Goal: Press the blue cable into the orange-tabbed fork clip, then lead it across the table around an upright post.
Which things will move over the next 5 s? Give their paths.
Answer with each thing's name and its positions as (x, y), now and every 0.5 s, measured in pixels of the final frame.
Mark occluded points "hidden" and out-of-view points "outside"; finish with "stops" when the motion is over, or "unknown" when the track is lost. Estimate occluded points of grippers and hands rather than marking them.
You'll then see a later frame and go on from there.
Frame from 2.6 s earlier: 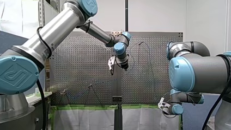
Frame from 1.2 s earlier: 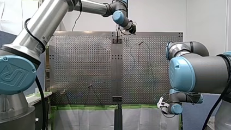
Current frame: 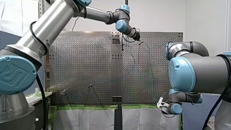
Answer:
robot's left gripper: (139, 37) (139, 39) (138, 40) (134, 40) (133, 40) (133, 40) (133, 38) (132, 30) (128, 22) (124, 15) (123, 22)

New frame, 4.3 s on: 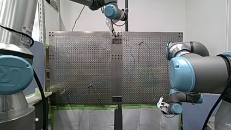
robot's left gripper: (126, 17) (124, 19) (123, 27) (122, 34) (119, 44) (115, 54) (109, 60) (105, 60) (100, 60) (100, 60) (98, 61)

